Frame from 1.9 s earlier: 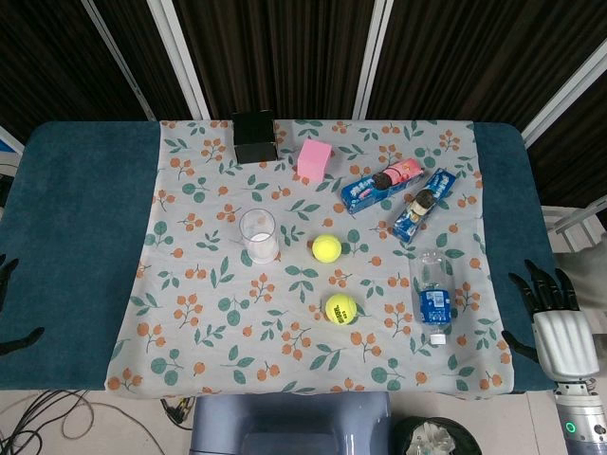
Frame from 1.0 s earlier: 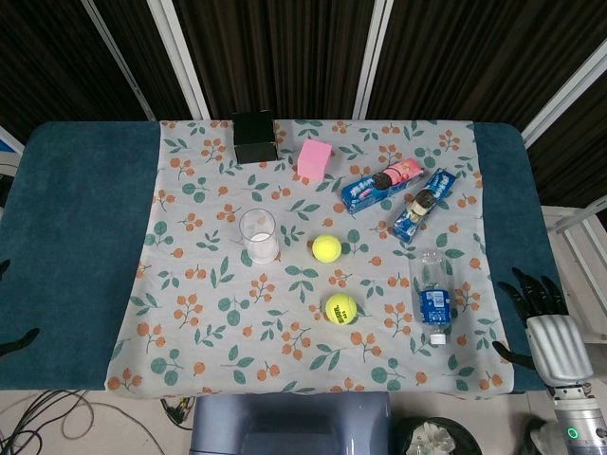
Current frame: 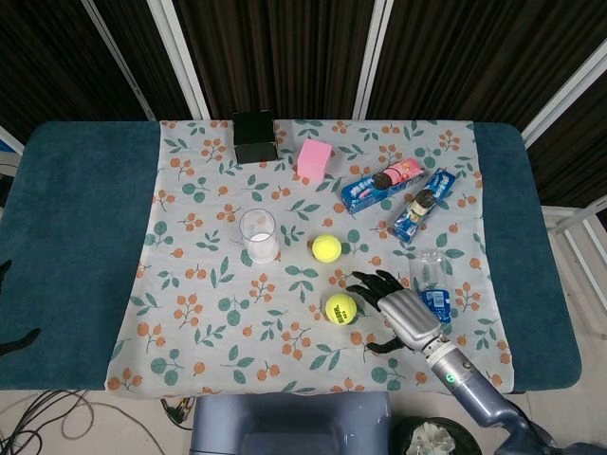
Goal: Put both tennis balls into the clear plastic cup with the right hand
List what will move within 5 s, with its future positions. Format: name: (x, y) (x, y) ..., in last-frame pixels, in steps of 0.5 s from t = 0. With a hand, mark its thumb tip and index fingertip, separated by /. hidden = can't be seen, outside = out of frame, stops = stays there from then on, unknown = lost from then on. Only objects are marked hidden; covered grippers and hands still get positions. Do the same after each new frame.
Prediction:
yellow tennis ball: (340, 309) (340, 309) (340, 309) (339, 308) (342, 295) (356, 237) (312, 205) (282, 204) (262, 215) (253, 228) (257, 238)
right robot hand: (367, 345)/(346, 288) (348, 342)/(327, 288) (337, 340)/(319, 293) (333, 326)/(321, 299) (334, 311)/(324, 287) (345, 253)/(337, 226) (301, 221)/(293, 192) (270, 218)/(265, 191) (250, 230)/(245, 203) (241, 241)/(233, 210) (260, 234)/(254, 190)

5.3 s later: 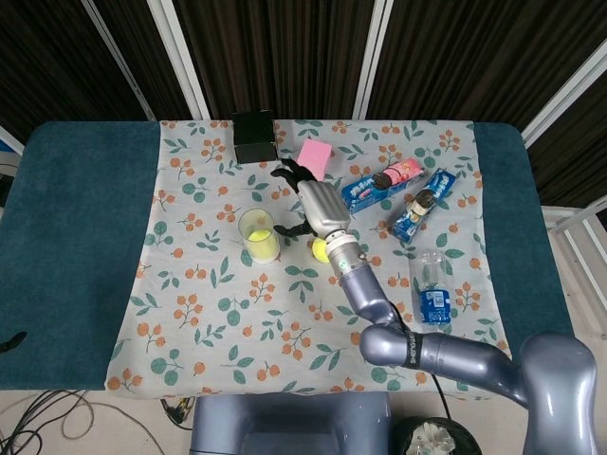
yellow tennis ball: (326, 248) (326, 248) (326, 248) (328, 244) (324, 245) (331, 219) (314, 196) (269, 203) (256, 217) (255, 225) (257, 232)
right robot hand: (275, 227)/(271, 173) (324, 262)/(317, 214) (332, 275)/(323, 230) (332, 271)/(326, 227) (330, 259)/(325, 229) (335, 234)/(332, 204) (318, 212)/(315, 179) (275, 219)/(269, 185) (264, 234)/(255, 199) (267, 231)/(255, 191) (271, 226)/(258, 179)

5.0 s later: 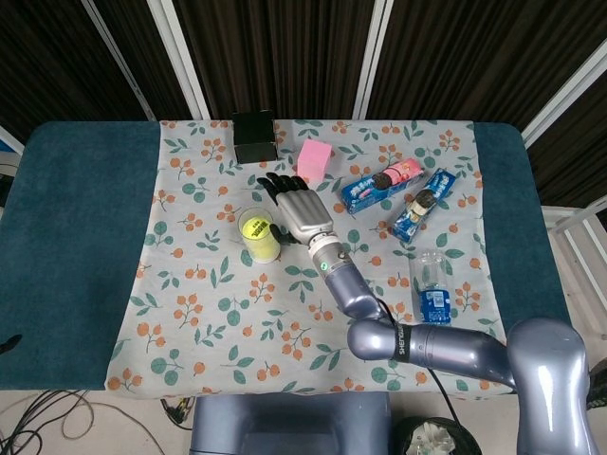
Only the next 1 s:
right robot hand: (271, 226)/(258, 179) (290, 209)/(280, 156) (396, 228)/(387, 173)

